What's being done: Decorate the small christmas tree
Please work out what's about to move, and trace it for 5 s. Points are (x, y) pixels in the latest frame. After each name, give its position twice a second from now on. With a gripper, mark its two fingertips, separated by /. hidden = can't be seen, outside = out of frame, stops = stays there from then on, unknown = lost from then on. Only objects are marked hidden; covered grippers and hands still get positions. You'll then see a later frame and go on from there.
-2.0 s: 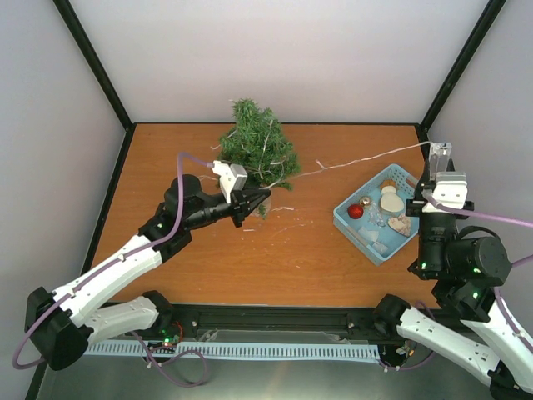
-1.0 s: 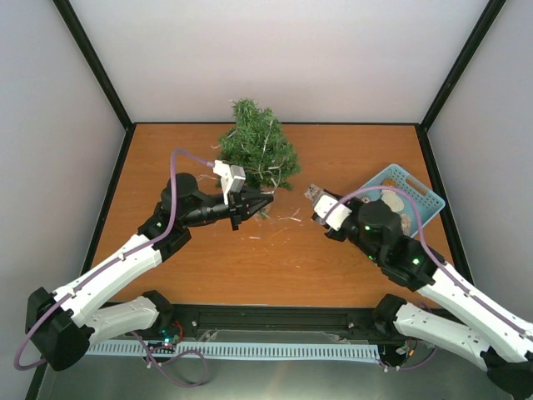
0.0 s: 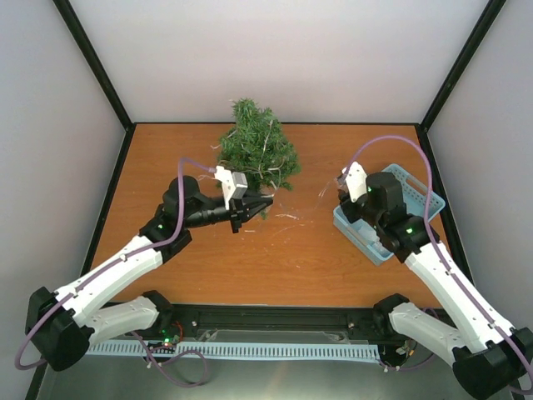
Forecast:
clear plastic battery box: (343, 182) (303, 225) (296, 231) stops
robot's right gripper: (340, 191)/(353, 183) (311, 182)/(319, 176) (277, 180)/(287, 174) (275, 193)/(286, 186) (277, 190)/(280, 188) (281, 188)/(282, 188) (289, 192)/(289, 192) (288, 187)/(288, 187) stops

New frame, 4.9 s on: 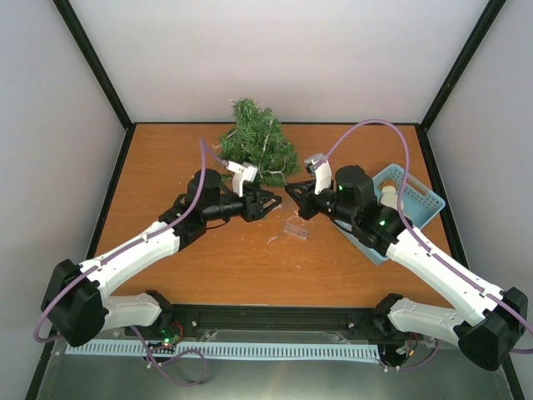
wire string lights: (268, 188) (268, 189) (268, 190) (269, 191) (273, 188) (274, 189) (276, 198) (277, 201) (277, 202) (274, 201) (270, 201)
clear plastic battery box: (296, 231) (296, 231) (289, 232) (283, 233) (283, 233) (278, 229) (276, 229) (276, 229) (276, 229) (268, 231) (254, 233)
robot's left gripper: (273, 195)/(280, 199) (274, 196)/(274, 196) (263, 190)/(263, 190) (251, 187)/(251, 187) (244, 190)/(244, 190) (247, 196)/(252, 200) (252, 227)/(259, 232) (260, 232)/(270, 236) (264, 235)/(275, 237) (268, 246)/(270, 246) (241, 241)/(242, 241)
robot's right gripper: (286, 188)/(286, 188) (288, 195)/(288, 195) (303, 199)/(304, 199) (307, 192)/(308, 192) (331, 179)/(332, 178) (342, 171)/(343, 171) (332, 173)/(333, 173) stops

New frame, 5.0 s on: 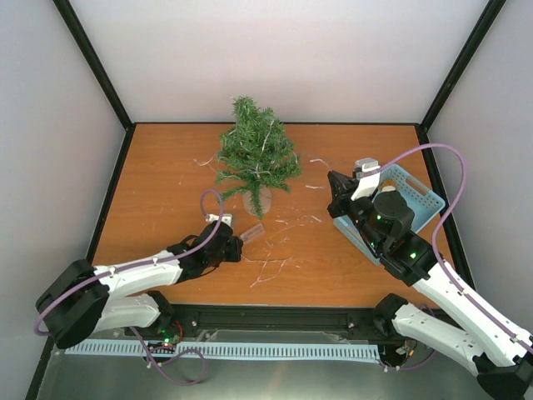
wire string lights: (270, 201) (269, 201) (269, 201) (265, 198) (257, 193) (233, 182) (219, 180) (221, 185) (230, 189) (233, 192) (235, 193)
clear plastic battery box: (252, 233) (251, 231) (255, 228) (240, 213) (213, 189) (154, 130) (134, 96) (156, 98) (189, 128) (203, 144) (209, 155)
robot's left gripper: (238, 242)/(242, 242) (242, 233)/(258, 238) (244, 234)/(259, 240) (242, 231)/(250, 234) (205, 192)/(215, 192) (138, 132)/(150, 129) (122, 103)/(135, 101) (151, 111)/(162, 113) (189, 143)/(195, 150) (201, 156)/(203, 165) (203, 163)/(204, 173)
robot's right gripper: (330, 173)/(331, 173) (329, 174)/(330, 174) (330, 174)/(330, 174) (328, 176)/(328, 176) (319, 181)/(319, 181) (291, 181)/(292, 181) (286, 186)/(289, 186) (268, 174)/(279, 163) (222, 126)/(234, 116) (200, 160)/(209, 139) (202, 165)/(204, 148)

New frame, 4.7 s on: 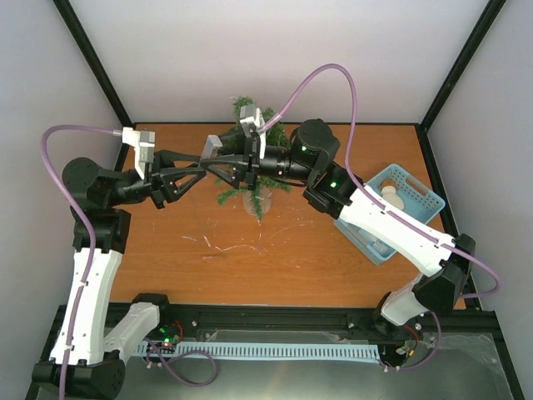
wire string lights: (235, 193) (235, 193) (237, 188) (243, 175) (244, 169) (245, 168) (246, 168) (244, 166) (239, 161) (233, 149) (224, 134)
clear plastic battery box: (209, 152) (208, 158) (216, 139) (239, 105) (250, 89) (255, 83) (258, 82) (264, 86) (289, 90) (309, 82) (300, 65)
robot's left gripper: (202, 160)/(204, 170) (203, 164)/(203, 175) (203, 163)/(208, 187) (213, 185)/(224, 203) (220, 200)/(229, 213) (241, 208)/(246, 220) (243, 205)/(248, 215) (246, 213)/(246, 213) (224, 186)/(224, 186) (189, 136)/(189, 136) (155, 104)/(155, 104)
robot's right gripper: (202, 165)/(205, 145) (202, 162)/(203, 151) (210, 137)/(215, 127) (232, 97)/(241, 90) (245, 80)/(255, 74) (252, 75)/(260, 69) (255, 74)/(262, 67) (259, 78)/(266, 71) (285, 86)/(297, 80) (301, 82)/(315, 75) (285, 56)/(301, 45)

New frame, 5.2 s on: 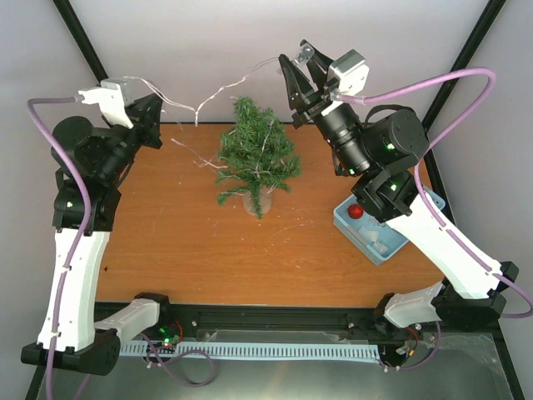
wire string lights: (221, 128) (222, 129) (225, 131) (236, 139) (258, 152) (266, 151) (267, 154) (262, 160) (258, 164) (255, 167) (252, 170)
clear plastic battery box: (297, 58) (286, 48) (280, 41) (296, 45) (320, 55) (350, 56) (354, 83) (336, 125) (308, 160) (279, 190) (252, 217)
robot's left gripper: (159, 95)/(159, 95) (157, 96)/(157, 96) (146, 98)/(146, 98) (171, 111)/(173, 110) (181, 121)/(188, 118) (173, 151)/(184, 149) (183, 172)/(194, 172) (183, 177)/(195, 178) (185, 180)/(197, 181) (182, 172)/(194, 174) (183, 179)/(195, 180)
robot's right gripper: (285, 55)/(302, 45) (286, 53)/(303, 43) (265, 40)/(278, 32) (288, 41)/(300, 36) (307, 58)/(319, 54) (340, 52)/(354, 47) (343, 79)/(357, 73) (329, 127)/(338, 117) (279, 173)/(284, 160) (233, 194)/(238, 182) (223, 203)/(226, 192)

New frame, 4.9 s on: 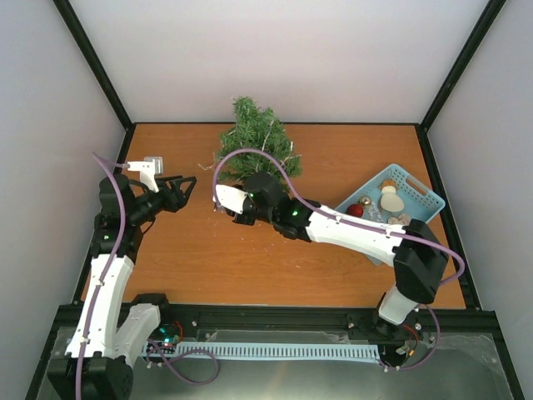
robot's left gripper: (183, 178)/(195, 179) (185, 183)/(197, 184) (186, 185)/(198, 185) (191, 186)/(203, 188) (189, 196)/(210, 209) (178, 195)/(203, 202) stops
robot's right gripper: (223, 202)/(226, 191) (225, 201)/(228, 189) (230, 209)/(235, 190) (251, 204)/(272, 172) (299, 216)/(332, 199) (364, 172)/(390, 170) (372, 190)/(383, 190) (366, 199)/(376, 206) (358, 202)/(368, 211) (353, 203)/(363, 212) (358, 202)/(367, 209)

